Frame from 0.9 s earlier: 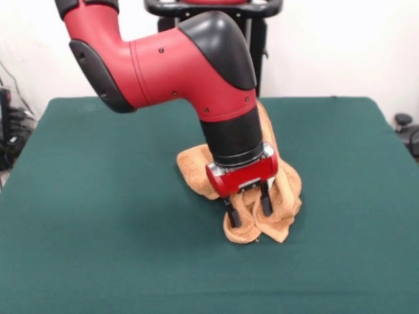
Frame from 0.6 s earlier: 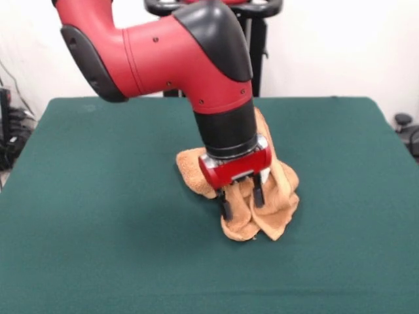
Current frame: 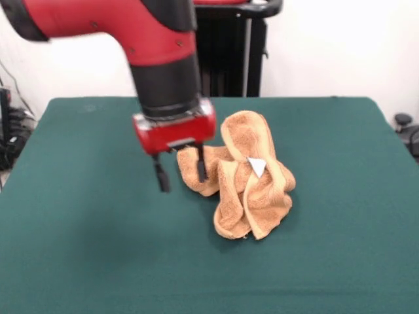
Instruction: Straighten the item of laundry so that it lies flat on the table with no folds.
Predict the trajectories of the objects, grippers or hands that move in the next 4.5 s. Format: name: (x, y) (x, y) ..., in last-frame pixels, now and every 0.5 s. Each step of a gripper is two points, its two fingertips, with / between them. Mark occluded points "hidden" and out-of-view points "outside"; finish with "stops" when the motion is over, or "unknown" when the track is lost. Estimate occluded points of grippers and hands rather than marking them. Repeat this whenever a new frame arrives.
gripper: (206, 185)/(179, 192) (181, 171)/(152, 177) (209, 174)/(181, 182) (218, 175)/(189, 183) (217, 175)/(188, 183) (222, 182)/(194, 190) (230, 192)/(203, 200) (244, 201)/(217, 210) (255, 208)/(228, 219) (278, 214)/(254, 225)

